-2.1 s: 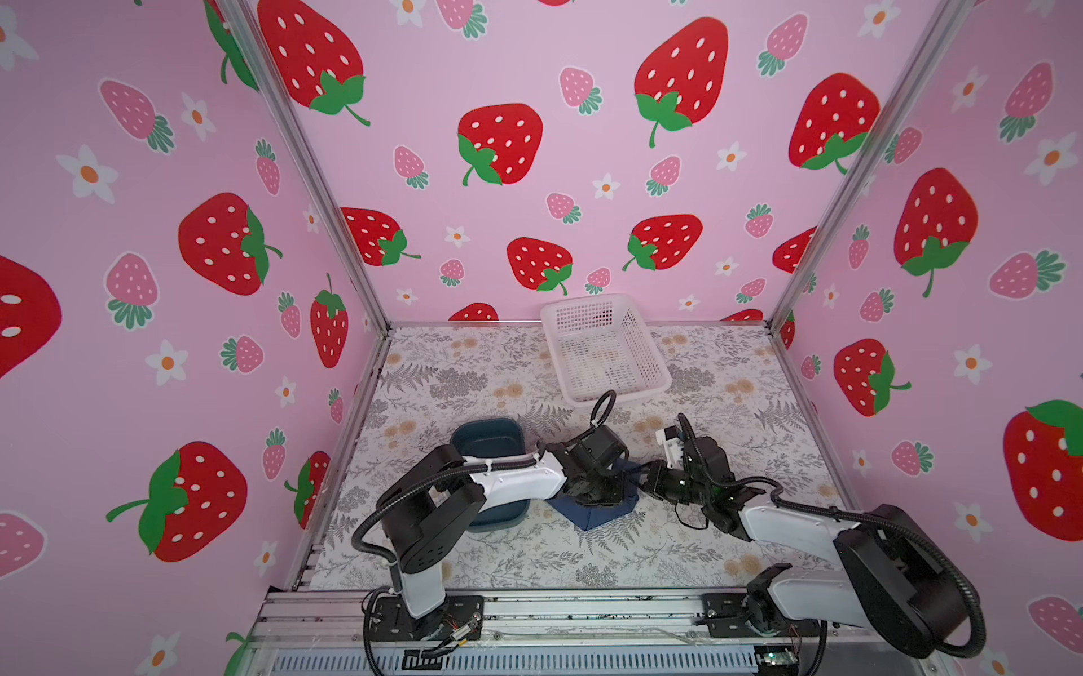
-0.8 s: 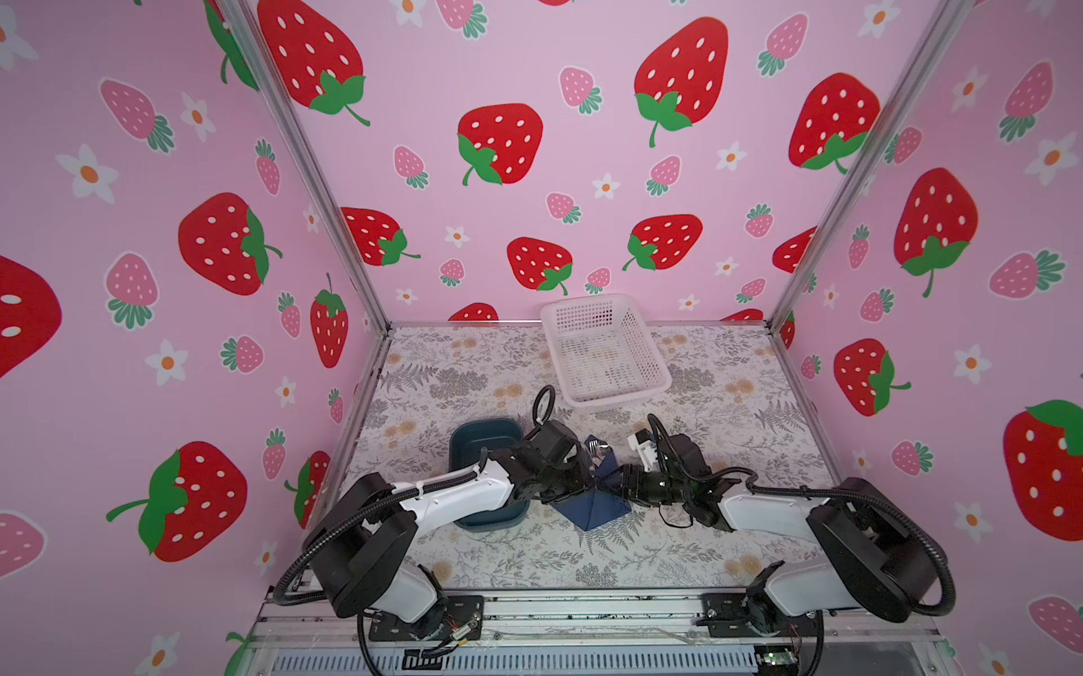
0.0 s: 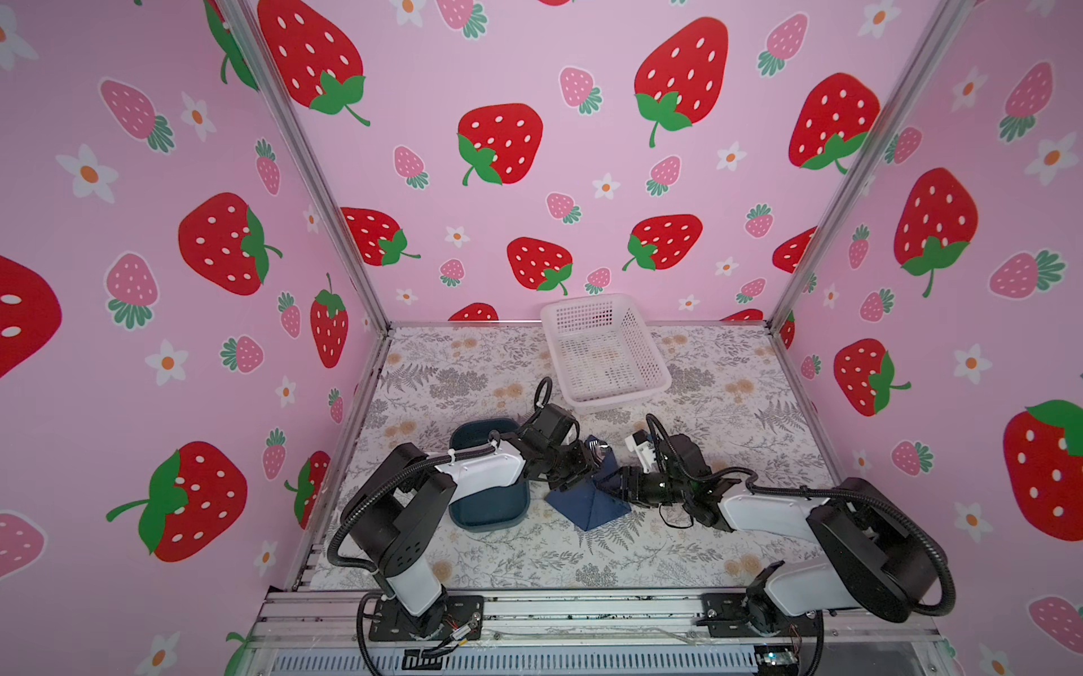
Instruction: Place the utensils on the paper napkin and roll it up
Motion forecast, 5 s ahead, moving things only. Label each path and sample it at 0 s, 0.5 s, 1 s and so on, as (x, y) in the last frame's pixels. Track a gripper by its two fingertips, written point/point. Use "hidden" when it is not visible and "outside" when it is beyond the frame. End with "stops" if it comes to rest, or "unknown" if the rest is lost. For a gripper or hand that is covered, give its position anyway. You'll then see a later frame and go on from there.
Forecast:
robot's left gripper: (587, 479)/(604, 468) (597, 475)/(599, 474) (601, 473)/(601, 473) (598, 484)/(598, 484) (592, 488)/(592, 488) stops
robot's right gripper: (597, 486)/(609, 492) (598, 486)/(610, 492) (606, 485)/(618, 490) (619, 488)/(624, 490) (619, 499)/(623, 501) (618, 504)/(623, 506) (616, 505)/(620, 507) (614, 506)/(618, 507) (611, 514)/(614, 515) (615, 499)/(618, 500) (625, 489)/(628, 490)

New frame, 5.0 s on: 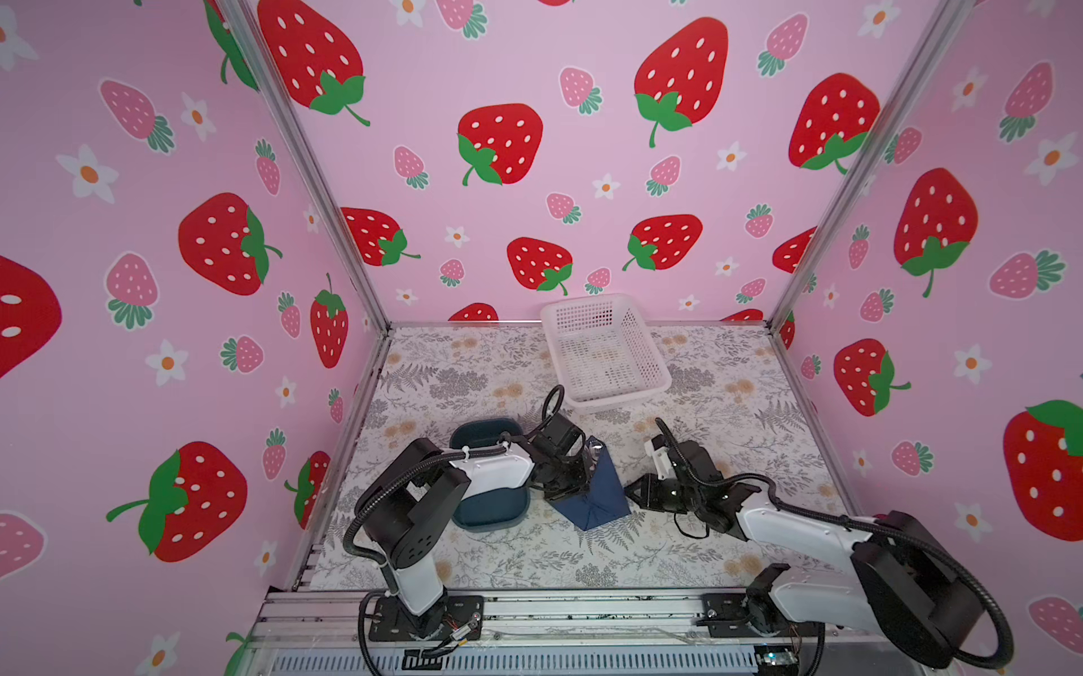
robot's left gripper: (589, 489)/(589, 489) (589, 488)/(589, 488) (589, 488)/(589, 488) (579, 487)/(593, 482) (551, 500)/(569, 495) (537, 504)/(557, 496) (547, 501)/(563, 494) (554, 498)/(560, 495) (561, 491)/(561, 491) (573, 483)/(573, 483) (584, 477)/(584, 477)
robot's right gripper: (625, 489)/(628, 490) (615, 494)/(618, 494) (608, 509)/(611, 510) stops

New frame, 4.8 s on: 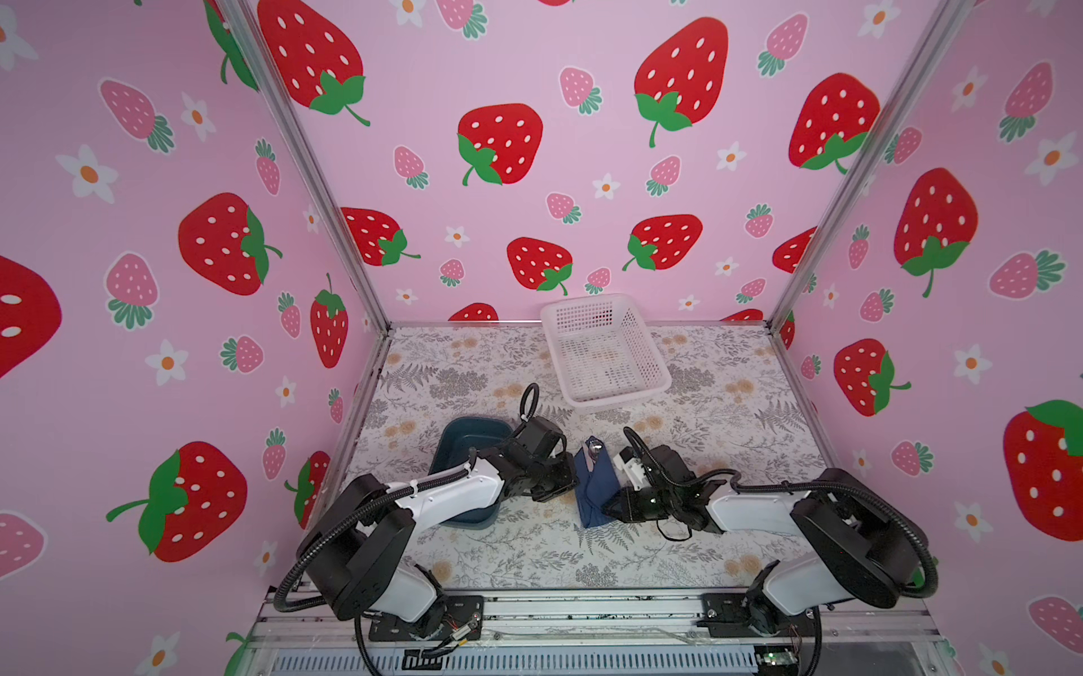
robot's left gripper: (579, 481)/(579, 481) (592, 474)/(592, 474) (603, 471)/(603, 471) (610, 472)/(610, 472) (610, 471)/(610, 471) (617, 469)/(617, 469) (619, 469)/(619, 469) (622, 464)/(622, 464) stops
robot's right gripper: (602, 511)/(605, 511) (602, 511)/(605, 511) (602, 511)/(605, 511) (602, 507)/(606, 508) (605, 507)/(609, 507) (605, 509)/(609, 509) (609, 502)/(613, 502) (613, 509)/(617, 509) (613, 508)/(617, 509) (624, 484)/(641, 486) (615, 496)/(641, 495)

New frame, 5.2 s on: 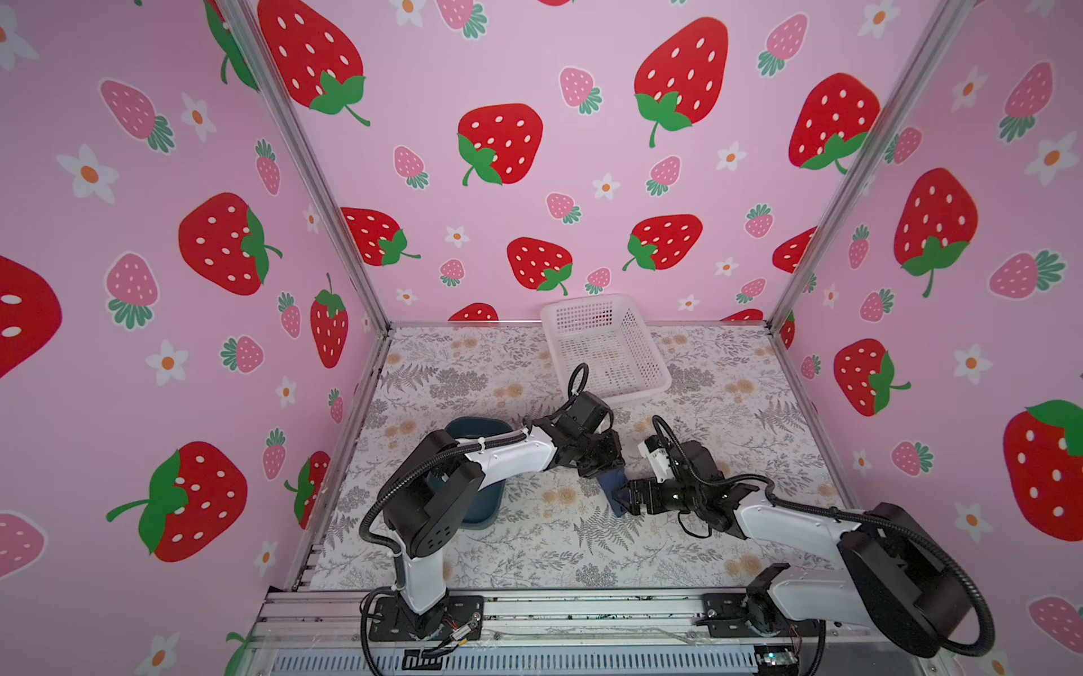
robot's left gripper: (625, 463)/(625, 463) (625, 462)/(625, 462) (625, 464)/(625, 464) (627, 464)/(627, 464) (629, 464)/(629, 464) (629, 464)/(629, 464) (623, 459)/(633, 455) (599, 467)/(606, 464) (605, 479)/(609, 477) stops

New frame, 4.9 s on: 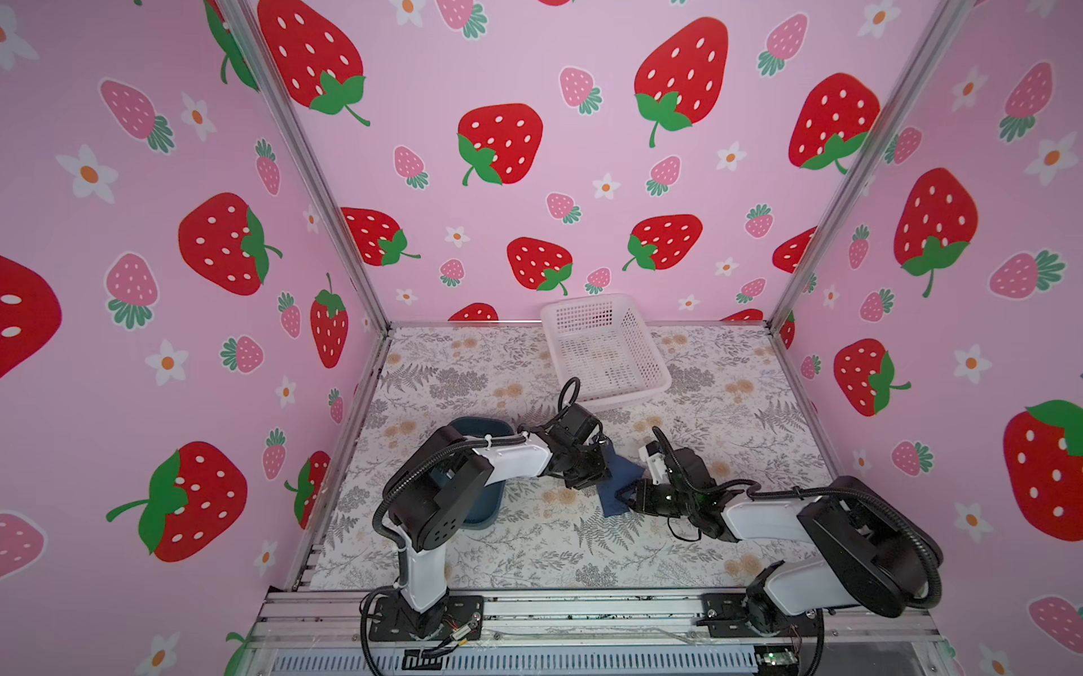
robot's left gripper: (607, 478)/(612, 476) (608, 485)/(611, 483) (611, 508)/(612, 508) (611, 517)/(611, 517) (614, 517)/(616, 517) (618, 518)/(620, 517) (623, 516)/(626, 515) (613, 486)/(617, 485) (611, 475)/(615, 473) stops

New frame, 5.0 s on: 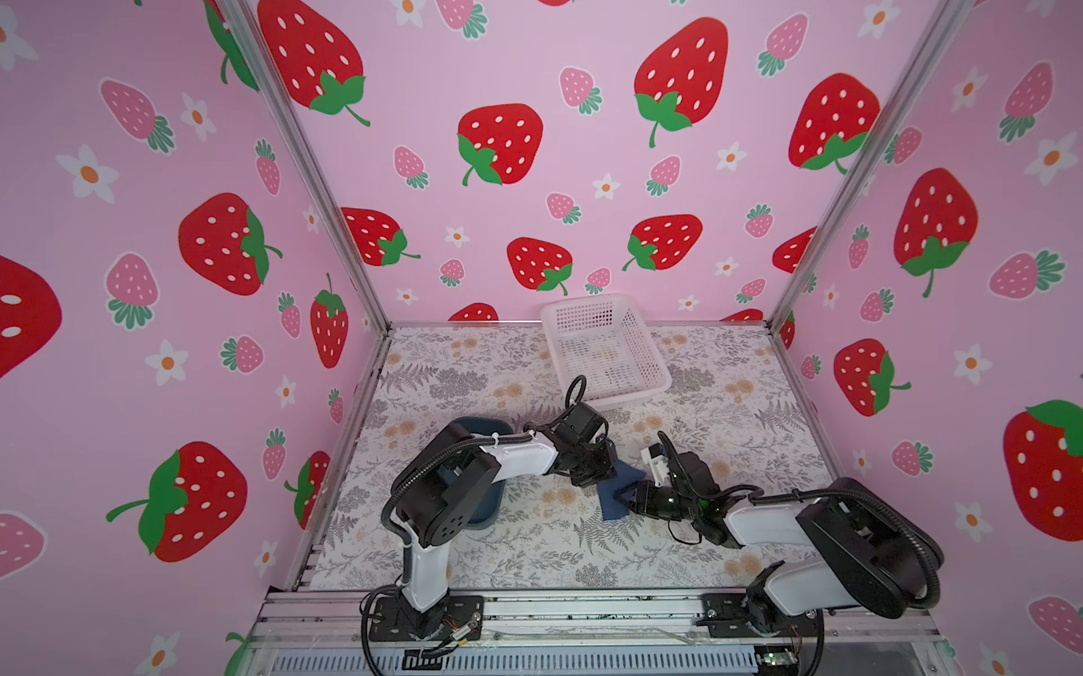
dark blue paper napkin: (618, 482) (616, 482) (616, 482) (616, 482) (616, 482) (615, 481) (612, 479) (612, 479) (615, 479) (621, 474) (622, 458)
metal utensils: hidden hidden (609, 470) (609, 470) (609, 470) (609, 470) hidden hidden (611, 468) (614, 461) (613, 446)
robot's left gripper: (615, 476)/(617, 474) (616, 474)/(619, 472) (595, 459)/(601, 456) (610, 472)/(614, 470) (613, 474)/(616, 472) (614, 475)/(616, 474) (614, 475)/(616, 474) (606, 455)/(613, 451) (580, 464)/(592, 458) (575, 463)/(592, 453) (577, 442)/(594, 430)
robot's right gripper: (615, 494)/(623, 498) (616, 493)/(621, 495) (617, 494)/(620, 495) (618, 494)/(621, 495) (617, 494)/(621, 496) (614, 491)/(621, 494) (609, 484)/(615, 487) (615, 486)/(615, 487) (618, 487)/(618, 487) (622, 484)/(622, 484) (625, 474)/(625, 474)

